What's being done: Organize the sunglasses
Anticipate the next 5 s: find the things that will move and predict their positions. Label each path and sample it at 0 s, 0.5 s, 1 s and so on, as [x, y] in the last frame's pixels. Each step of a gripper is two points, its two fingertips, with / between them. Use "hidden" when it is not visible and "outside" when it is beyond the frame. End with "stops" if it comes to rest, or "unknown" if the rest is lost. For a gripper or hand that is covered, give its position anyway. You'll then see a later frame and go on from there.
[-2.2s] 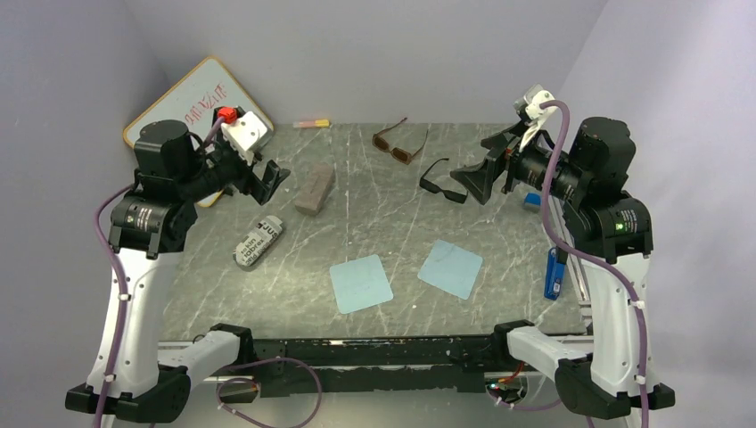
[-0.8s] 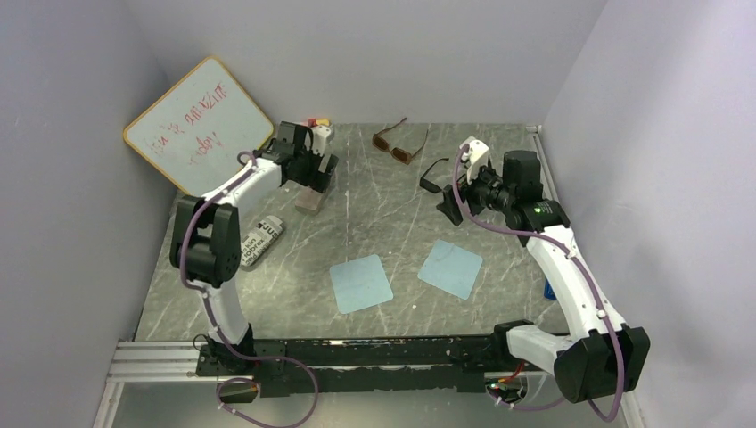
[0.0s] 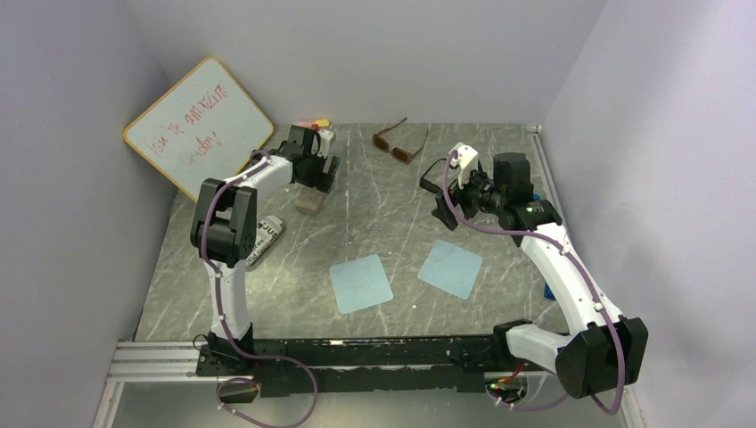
brown glasses case with green lining: [314, 189] [314, 189] [314, 189] [322, 182] [331, 175] [335, 184] [338, 194] [339, 209] [339, 218] [341, 222] [342, 225]
robot's left gripper: [305, 178]/[330, 188] [306, 178]/[331, 187] [308, 181]/[327, 188] [317, 178]/[334, 187] [330, 163]/[344, 177] [334, 166]/[342, 187] [339, 184]/[341, 208] [342, 201]/[341, 224] [341, 204]/[341, 228] [343, 207]/[342, 230] [344, 212]/[343, 234]
robot's right gripper: [433, 211]/[455, 186] [432, 212]/[455, 187] [432, 212]/[454, 187] [429, 214]/[450, 188] [412, 226]/[425, 197] [389, 232]/[392, 201] [370, 226]/[372, 196] [356, 223]/[357, 196] [355, 230]/[355, 205] [357, 238]/[355, 214] [359, 239]/[357, 220]

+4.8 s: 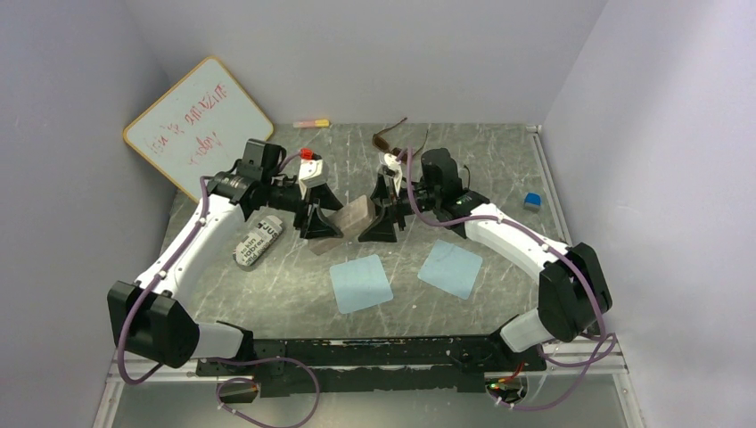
brown glasses case with green lining: [341, 225] [343, 225] [344, 226] [345, 225] [346, 224] [346, 225] [346, 226] [347, 227] [347, 228] [348, 229] [357, 239]
robot's left gripper: [343, 211]/[342, 233] [345, 213]/[344, 234] [346, 212]/[344, 233] [347, 210]/[346, 232] [347, 210]/[346, 231] [347, 211]/[346, 232] [347, 212]/[346, 234] [347, 214]/[346, 235] [348, 214]/[345, 231] [345, 210]/[339, 220] [337, 204]/[336, 205]
robot's right gripper: [358, 238]/[356, 218] [359, 240]/[358, 221] [360, 244]/[357, 221] [358, 241]/[356, 219] [356, 238]/[355, 214] [356, 241]/[356, 215] [356, 239]/[355, 215] [356, 236]/[355, 218] [359, 241]/[357, 221] [360, 240]/[358, 219] [369, 253]/[364, 232]

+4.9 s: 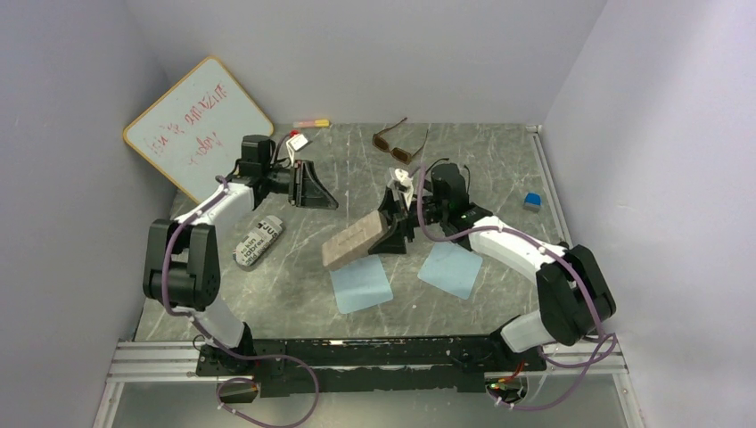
brown glasses case with green lining: [357, 240] [359, 235] [364, 224] [363, 226] [364, 227] [366, 225] [366, 222] [364, 223] stops
robot's left gripper: [338, 205]/[337, 206] [335, 177]/[335, 195] [354, 212]/[355, 242] [359, 220]/[360, 240] [362, 223]/[362, 241] [362, 218]/[365, 236] [360, 217]/[363, 234] [357, 214]/[357, 230] stops
robot's right gripper: [368, 250]/[364, 229] [371, 245]/[368, 226] [371, 236]/[371, 219] [372, 237]/[372, 219] [375, 240]/[374, 222] [371, 234]/[372, 214] [368, 231]/[370, 212] [369, 233]/[370, 212] [373, 238]/[373, 213] [378, 238]/[379, 212] [382, 225]/[385, 207]

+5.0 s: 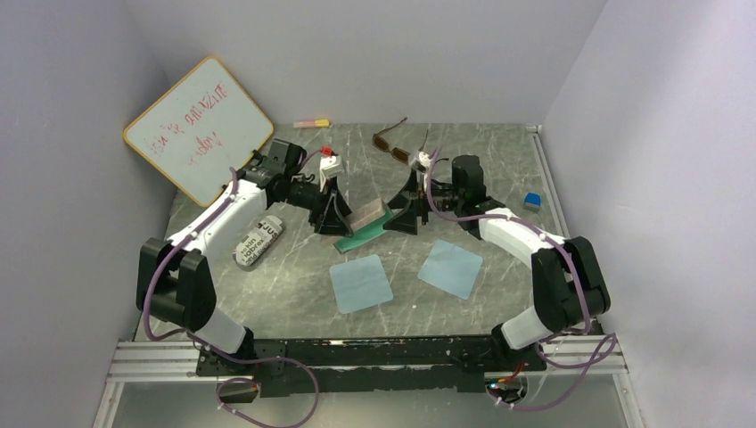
brown glasses case with green lining: [360, 227] [362, 244] [361, 257] [360, 264] [362, 268] [374, 267] [382, 257] [382, 243] [382, 238] [382, 237] [377, 211]
robot's left gripper: [353, 219]/[353, 233] [355, 232]/[356, 245] [356, 247]/[355, 255] [356, 251]/[354, 259] [357, 255]/[354, 261] [343, 222]/[341, 230] [338, 210]/[337, 221] [365, 198]/[369, 222] [373, 216]/[377, 233] [375, 222]/[376, 226] [370, 199]/[372, 203]
robot's right gripper: [383, 225]/[386, 206] [388, 231]/[391, 203] [386, 245]/[384, 224] [382, 252]/[380, 240] [382, 252]/[380, 243] [381, 245]/[381, 240] [383, 215]/[383, 211] [388, 207]/[389, 203] [390, 205]/[391, 201] [391, 204]/[392, 201] [395, 210]/[408, 180]

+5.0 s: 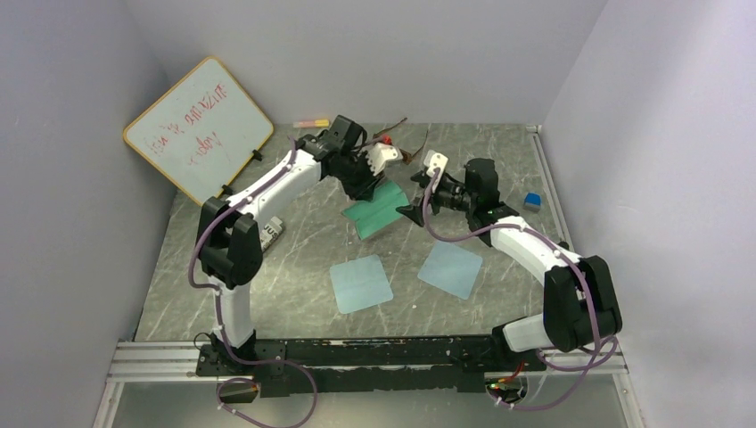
brown glasses case with green lining: [377, 209] [370, 199] [364, 189] stops
robot's left gripper: [370, 195]/[372, 200] [367, 182]/[368, 187] [365, 173]/[364, 178] [365, 167]/[365, 172] [362, 164]/[363, 172] [362, 154]/[364, 173] [336, 141]/[348, 172] [311, 226]/[318, 243] [323, 254]/[326, 264] [331, 264]/[333, 273] [333, 267]/[335, 274]
robot's right gripper: [397, 208]/[410, 178] [418, 186]/[440, 160] [424, 183]/[447, 158] [423, 185]/[445, 160] [423, 185]/[445, 160] [422, 185]/[444, 160] [414, 203]/[428, 177] [386, 228]/[391, 205] [384, 233]/[388, 210] stops

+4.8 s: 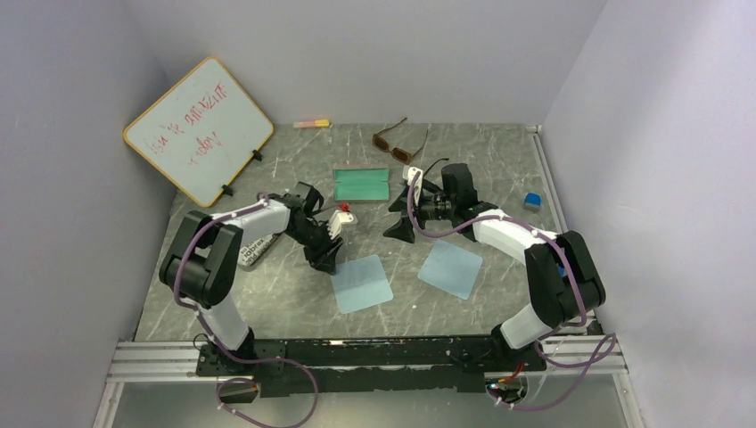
robot's right gripper: [383, 233]/[388, 210] [383, 233]/[388, 210] [380, 244]/[383, 223] [376, 250]/[379, 235] [370, 256]/[373, 244] [372, 258]/[375, 248] [372, 258]/[374, 250] stops

